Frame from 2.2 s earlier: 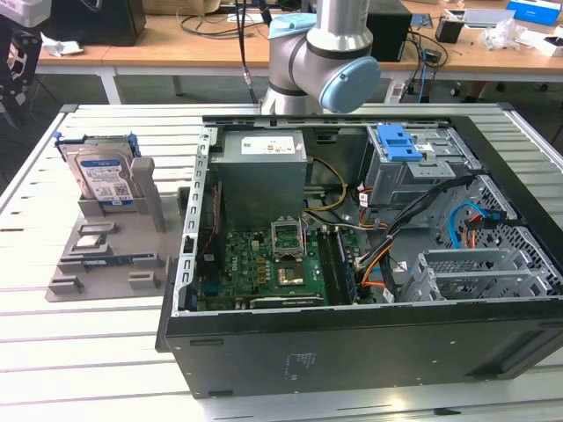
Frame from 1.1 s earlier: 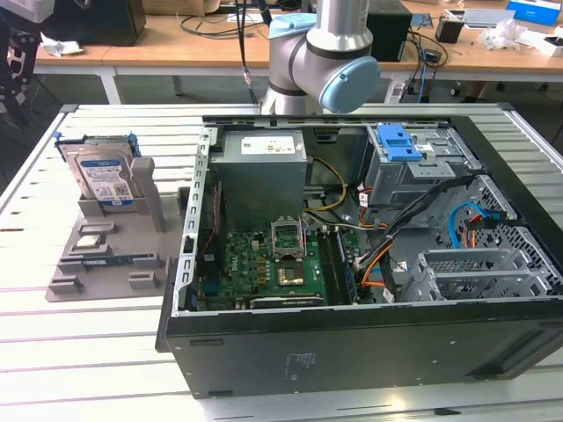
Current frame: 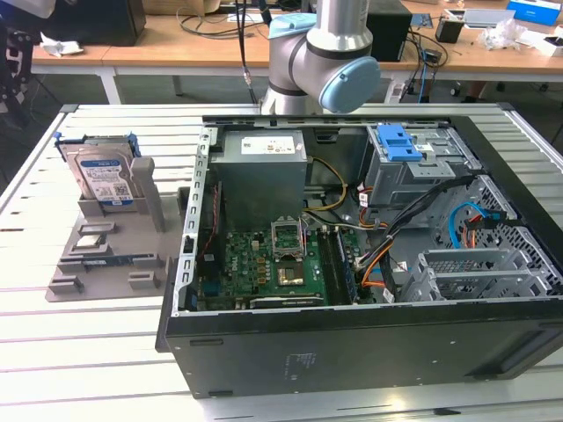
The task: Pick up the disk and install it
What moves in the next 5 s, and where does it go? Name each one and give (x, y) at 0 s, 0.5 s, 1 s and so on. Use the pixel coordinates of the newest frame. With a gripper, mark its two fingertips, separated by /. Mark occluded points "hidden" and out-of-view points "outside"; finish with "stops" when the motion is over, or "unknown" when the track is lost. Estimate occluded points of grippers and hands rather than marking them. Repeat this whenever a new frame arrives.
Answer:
black two-finger gripper: (16, 128)/(25, 120) (16, 128)/(24, 119) (15, 128)/(23, 118) (15, 127)/(23, 116) (15, 127)/(22, 115) (14, 127)/(21, 115) (14, 127)/(21, 114) stops

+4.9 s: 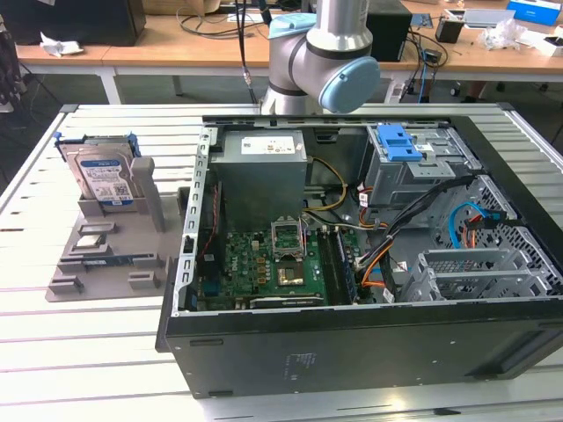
black two-finger gripper: (12, 127)/(21, 110) (12, 130)/(21, 108) (11, 131)/(21, 107) (11, 133)/(22, 106) (11, 134)/(23, 106) (11, 134)/(24, 106) (11, 135)/(26, 107) (12, 136)/(27, 108) (13, 137)/(28, 109) stops

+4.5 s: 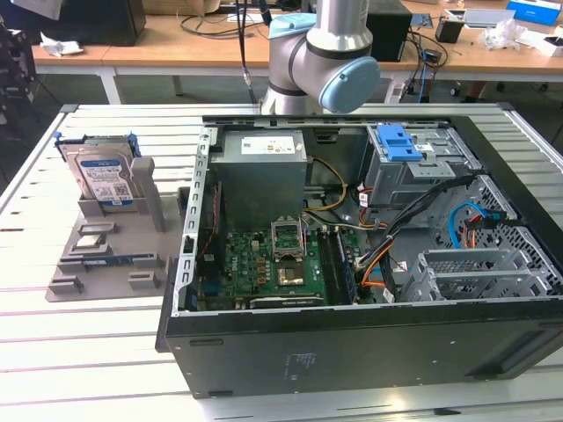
black two-finger gripper: (15, 139)/(30, 111) (16, 140)/(31, 112) (18, 141)/(32, 114) (19, 142)/(34, 115) (21, 143)/(35, 117) (23, 144)/(37, 119) (24, 145)/(38, 121) (26, 146)/(40, 123) (29, 147)/(43, 126) (32, 148)/(47, 130) (36, 149)/(51, 134)

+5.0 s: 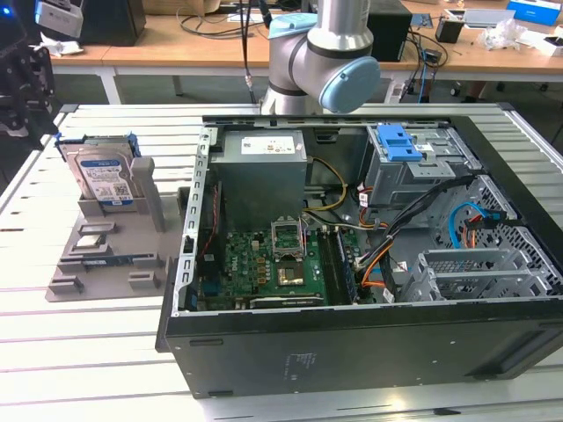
black two-finger gripper: (36, 149)/(51, 134) (43, 148)/(58, 132) (50, 147)/(65, 131) (58, 144)/(72, 129) (64, 143)/(77, 128) (69, 146)/(82, 133) (74, 150)/(86, 138) (77, 156)/(87, 144) (80, 162)/(88, 151) (83, 166)/(89, 155) (84, 167)/(89, 158)

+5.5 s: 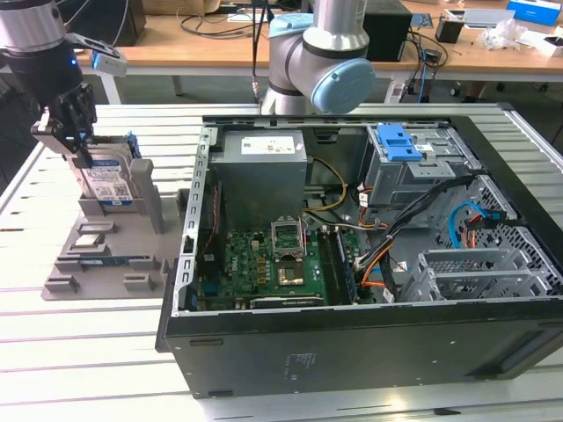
hard disk in blue caddy: (103, 173) (103, 173) (102, 170) (101, 162) (99, 154) (97, 146) (92, 137) (84, 114) (76, 93) (69, 76) (60, 57)
black two-finger gripper: (84, 168)/(88, 159) (84, 168)/(88, 159) (82, 164)/(87, 156) (78, 155)/(83, 146) (74, 146)/(80, 137) (70, 136)/(76, 127) (66, 124)/(71, 115) (54, 100)/(60, 92) (44, 78)/(50, 70) (34, 59)/(41, 50) (24, 37)/(31, 29)

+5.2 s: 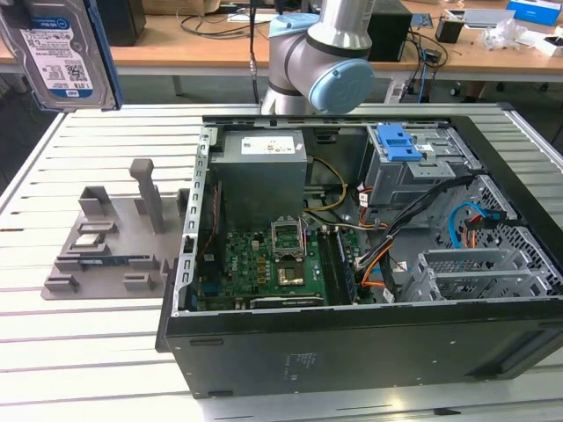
hard disk in blue caddy: (57, 49) (58, 49) (69, 49) (88, 49) (109, 49) (125, 49) (137, 49) (150, 49) (162, 49) (177, 49) (192, 49)
black two-finger gripper: (19, 28)/(27, 20) (21, 28)/(29, 20) (33, 28)/(40, 20) (53, 28)/(60, 20) (77, 29)/(83, 20) (94, 29)/(100, 20) (107, 29)/(113, 20) (121, 29)/(125, 20) (134, 29)/(138, 20) (150, 29)/(154, 20) (167, 29)/(170, 20)

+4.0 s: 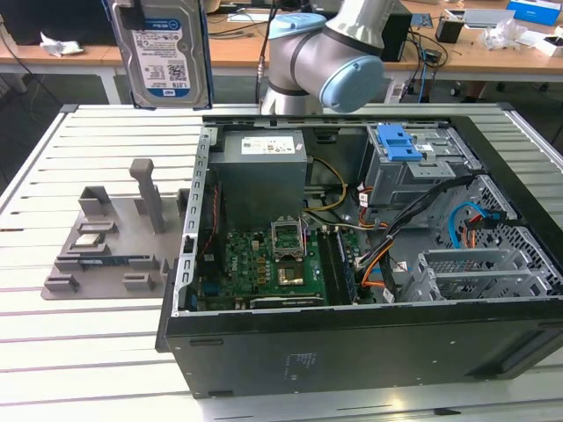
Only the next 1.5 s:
hard disk in blue caddy: (162, 49) (177, 49) (192, 49) (208, 49)
black two-finger gripper: (134, 29)/(138, 20) (150, 29)/(154, 20) (167, 29)/(170, 20) (183, 29)/(186, 20)

